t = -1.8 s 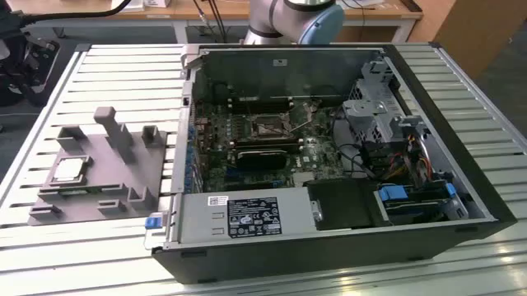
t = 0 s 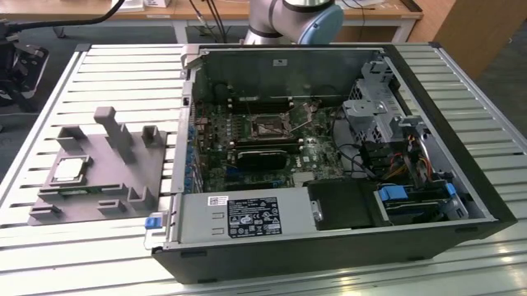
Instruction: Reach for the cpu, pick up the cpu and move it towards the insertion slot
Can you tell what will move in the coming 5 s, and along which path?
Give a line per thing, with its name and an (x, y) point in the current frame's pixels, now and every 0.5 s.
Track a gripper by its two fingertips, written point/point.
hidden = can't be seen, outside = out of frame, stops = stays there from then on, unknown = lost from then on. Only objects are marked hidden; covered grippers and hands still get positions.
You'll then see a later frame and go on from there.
gripper: (41, 108)/(40, 108) (35, 111)/(34, 111) (39, 114)/(27, 115) (47, 117)/(20, 118) (55, 120)/(17, 122) (61, 125)/(19, 127) (63, 128)/(22, 131) (66, 132)/(25, 135) (68, 137)/(28, 139) (70, 141)/(31, 143) (72, 144)/(33, 147)

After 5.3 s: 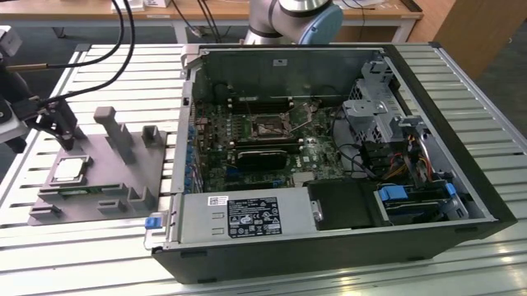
gripper: (74, 146)/(34, 149) (78, 149)/(33, 152) (80, 152)/(35, 155) (81, 155)/(37, 158) (83, 158)/(40, 161) (84, 161)/(41, 164) (85, 162)/(43, 165) (88, 164)/(46, 167) (91, 165)/(50, 167) (93, 166)/(53, 169) (92, 166)/(55, 169)

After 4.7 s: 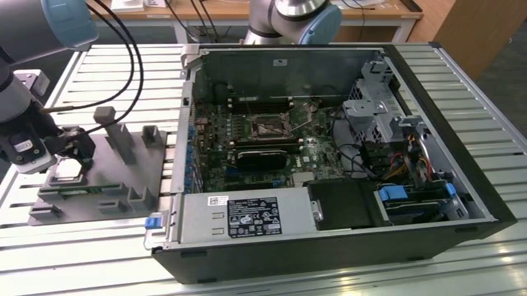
silver square cpu: (68, 169) (68, 169) (68, 169) (68, 169) (68, 169) (68, 169) (68, 168) (65, 166) (61, 162) (56, 157) (49, 150)
gripper: (93, 166)/(54, 169) (92, 166)/(57, 169) (91, 166)/(59, 169) (91, 166)/(60, 169) (91, 167)/(61, 168) (89, 167)/(63, 169) (88, 167)/(64, 168) (86, 165)/(62, 166) (83, 161)/(58, 162) (78, 155)/(53, 157) (72, 148)/(46, 149)

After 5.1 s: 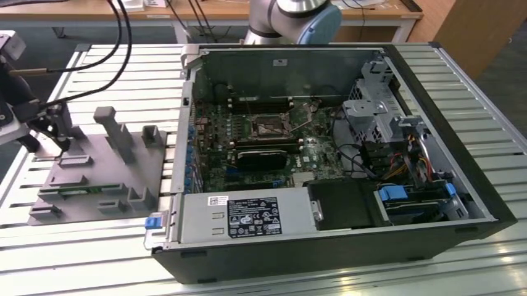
silver square cpu: (48, 148) (40, 140) (32, 132) (22, 123) (12, 112) (5, 102) (1, 92) (1, 89) (1, 86) (2, 84) (6, 83)
gripper: (71, 146)/(45, 148) (64, 139)/(37, 140) (57, 130)/(29, 131) (49, 120)/(20, 122) (41, 110)/(10, 111) (32, 99)/outside (22, 87)/outside (19, 82)/outside (23, 82)/outside (30, 82)/outside (37, 82)/(3, 83)

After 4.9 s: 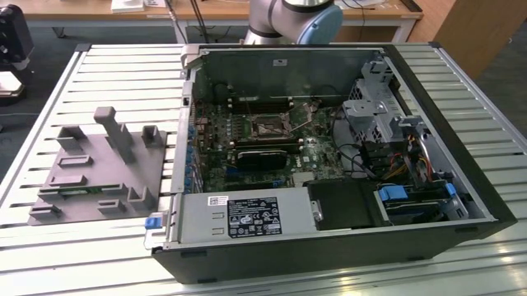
silver square cpu: (5, 83) (11, 83) (16, 83) (21, 83) (30, 83) (38, 83) (47, 83) (55, 83) (65, 83) (78, 83) (92, 83)
gripper: (36, 82)/(1, 83) (43, 82)/(9, 82) (47, 81)/(13, 82) (53, 81)/(20, 81) (61, 81)/(28, 81) (68, 82)/(35, 82) (76, 82)/(44, 82) (83, 82)/(51, 82) (94, 82)/(62, 82) (107, 82)/(75, 82) (119, 82)/(88, 82)

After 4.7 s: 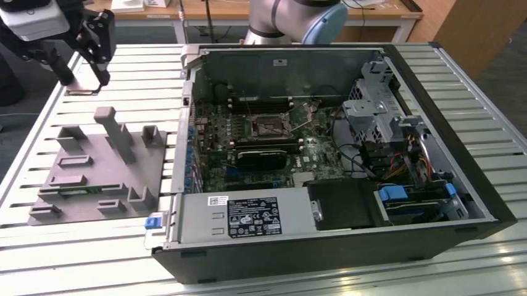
silver square cpu: (84, 83) (98, 83) (111, 83) (125, 82) (139, 82) (154, 82) (168, 81) (183, 81) (197, 81) (211, 81) (225, 81)
gripper: (112, 82)/(80, 82) (124, 82)/(93, 82) (137, 82)/(107, 81) (151, 81)/(120, 81) (164, 81)/(134, 81) (178, 81)/(149, 81) (192, 81)/(163, 81) (206, 81)/(177, 81) (220, 81)/(191, 81) (233, 81)/(204, 81) (245, 80)/(217, 80)

